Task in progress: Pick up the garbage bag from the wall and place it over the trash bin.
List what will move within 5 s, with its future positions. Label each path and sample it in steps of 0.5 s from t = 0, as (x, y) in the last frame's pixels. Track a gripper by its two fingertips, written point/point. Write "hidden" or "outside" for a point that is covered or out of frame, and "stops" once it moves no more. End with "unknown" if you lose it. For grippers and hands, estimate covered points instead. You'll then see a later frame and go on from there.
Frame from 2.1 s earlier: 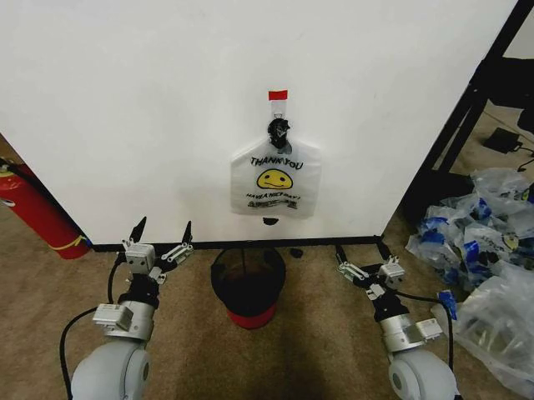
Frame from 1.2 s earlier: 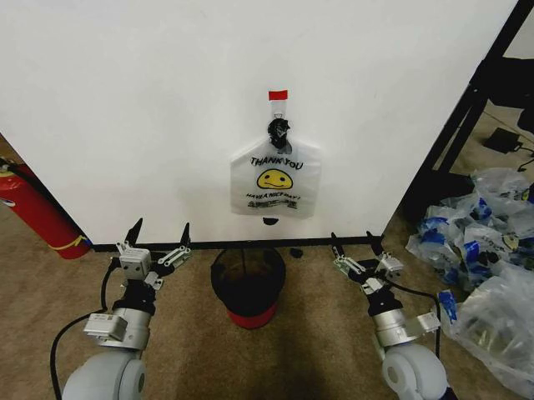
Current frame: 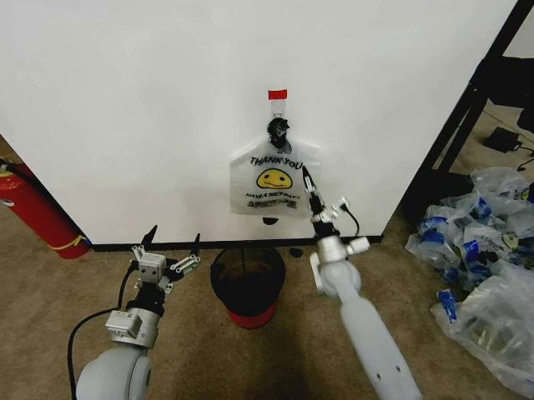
robot's right gripper: (307, 172)/(304, 163) (283, 152)/(277, 142) (289, 153)/(282, 144) (286, 148)/(280, 140) (283, 144)/(276, 137) (283, 145)/(276, 138) (281, 143)/(277, 139) (281, 142)/(277, 139) (277, 142)/(277, 142) (270, 152)/(270, 152) (291, 208)/(291, 208)

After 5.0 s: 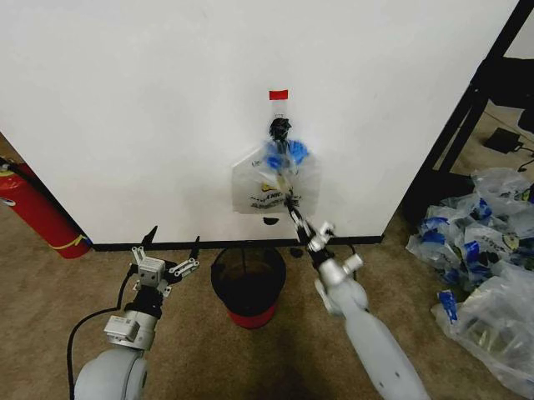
translucent smiley garbage bag with blue handles: (276, 178) (276, 179) (276, 180) (275, 180) (275, 180) (275, 180) (275, 180) (276, 180) (277, 180) (280, 186) (283, 194)
robot's right gripper: (291, 208)/(291, 208) (314, 241)/(314, 241) (304, 261)/(304, 261) (299, 234)/(297, 234) (277, 192)/(272, 185) (275, 180)/(275, 166) (278, 173)/(278, 157) (279, 172)/(278, 166) (277, 179)/(277, 179) (284, 232)/(283, 232) (295, 252)/(295, 252)

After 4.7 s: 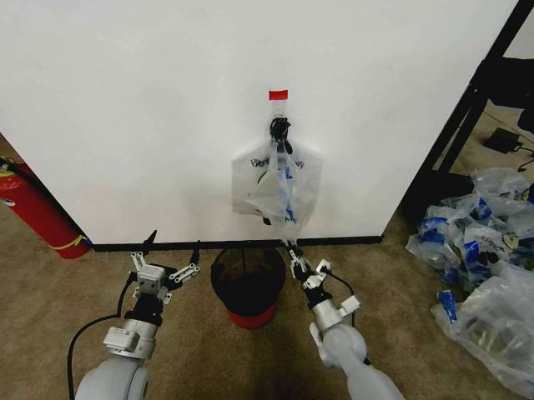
robot's right gripper: (289, 243)/(289, 243) (294, 253)/(294, 253) (299, 254)/(299, 254) (300, 252)/(300, 252) (325, 237)/(318, 244) (341, 194)/(320, 217) (331, 189)/(310, 213) (321, 192)/(311, 204) (321, 201)/(321, 201) (322, 197)/(317, 202) (325, 192)/(309, 211)

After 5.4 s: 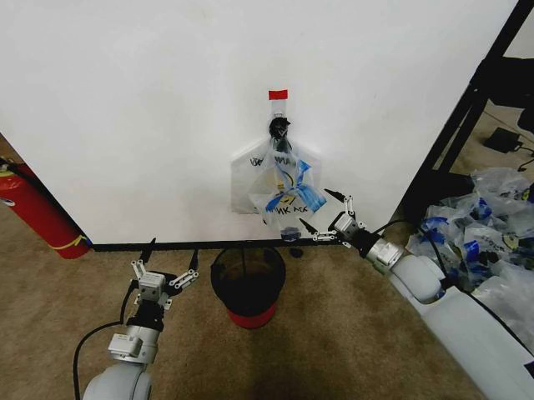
robot's left gripper: (155, 240)/(194, 247) (155, 240)/(195, 247) (159, 236)/(198, 244) (217, 186)/(247, 213) (236, 178)/(264, 204) (238, 170)/(265, 194) (242, 173)/(265, 197) (245, 174)/(258, 186) (245, 177)/(246, 177) (240, 184)/(240, 184) (234, 198)/(234, 199)
robot's right gripper: (324, 192)/(303, 218) (322, 193)/(310, 206) (322, 198)/(322, 198) (323, 194)/(323, 194) (319, 197)/(319, 197) (316, 199)/(316, 199) (318, 198)/(318, 198) (318, 196)/(318, 196) (319, 199)/(319, 199) (320, 212)/(319, 212) (312, 243)/(312, 243)

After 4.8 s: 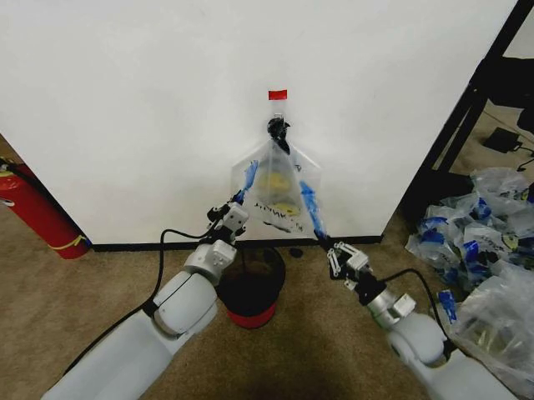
translucent smiley garbage bag with blue handles: (279, 193) (273, 198) (265, 209) (255, 214) (248, 222) (242, 230) (237, 242) (236, 247) (239, 260) (242, 275) (243, 283)
robot's left gripper: (239, 193)/(239, 193) (229, 199)/(230, 200) (226, 211)/(226, 211) (207, 206)/(207, 207) (196, 207)/(196, 207) (196, 225)/(196, 225) (180, 231)/(180, 231) (183, 233)/(184, 233) (193, 258)/(194, 258) (199, 263)/(199, 263) (195, 281)/(195, 281)
robot's right gripper: (317, 234)/(317, 234) (305, 240)/(305, 240) (295, 244)/(295, 244) (295, 231)/(295, 231) (291, 233)/(291, 233) (282, 253)/(282, 254) (265, 279)/(265, 279) (266, 273)/(266, 273) (264, 287)/(264, 287) (286, 312)/(286, 312) (287, 306)/(287, 307)

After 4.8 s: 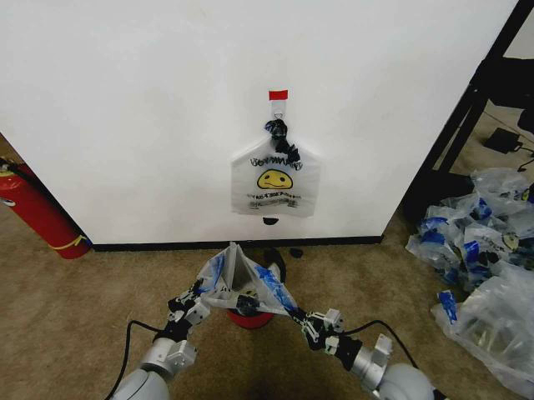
robot's left gripper: (200, 278)/(201, 278) (193, 287)/(193, 287) (193, 289)/(193, 289) (190, 293)/(190, 293) (200, 293)/(200, 293) (197, 288)/(205, 296) (194, 300)/(211, 321) (204, 275)/(231, 303) (208, 223)/(235, 242) (230, 230)/(255, 243) (227, 237)/(250, 251)
robot's right gripper: (288, 308)/(288, 308) (288, 307)/(288, 307) (292, 300)/(292, 300) (291, 295)/(291, 295) (290, 295)/(288, 295) (299, 295)/(284, 297) (315, 308)/(291, 318) (308, 280)/(287, 304) (322, 242)/(297, 262) (321, 242)/(294, 262) (321, 247)/(293, 268)

